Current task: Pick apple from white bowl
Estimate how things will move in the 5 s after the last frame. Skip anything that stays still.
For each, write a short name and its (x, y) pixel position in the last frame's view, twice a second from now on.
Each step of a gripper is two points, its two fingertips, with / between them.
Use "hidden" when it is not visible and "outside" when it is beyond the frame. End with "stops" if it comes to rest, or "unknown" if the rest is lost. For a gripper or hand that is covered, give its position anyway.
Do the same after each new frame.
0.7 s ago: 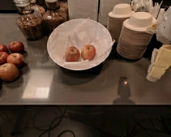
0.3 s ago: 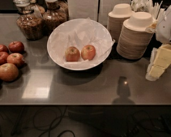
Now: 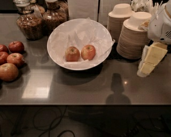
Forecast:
robot gripper with yellow fingers: (142, 75)/(139, 28) (133, 72)/(130, 27) (125, 69)/(124, 26) (118, 67)/(119, 26) (110, 62)/(113, 25) (105, 57)/(107, 20) (98, 52)/(100, 20) (93, 49)/(94, 23) (91, 51)/(92, 26) (91, 54)/(91, 30) (90, 56)/(91, 33)

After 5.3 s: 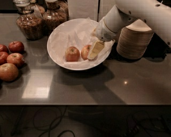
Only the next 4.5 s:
red-yellow apple: (88, 52) (88, 52) (88, 53) (88, 53) (88, 53) (88, 53) (89, 53) (88, 51) (85, 46) (86, 42)
robot gripper with yellow fingers: (90, 58)/(91, 35) (88, 60)/(88, 39) (88, 60)/(87, 42) (88, 60)/(87, 44) (87, 60)/(86, 46) (87, 60)/(87, 46) (87, 60)/(87, 46) (86, 58)/(86, 44) (84, 53)/(84, 38) (85, 49)/(85, 33)

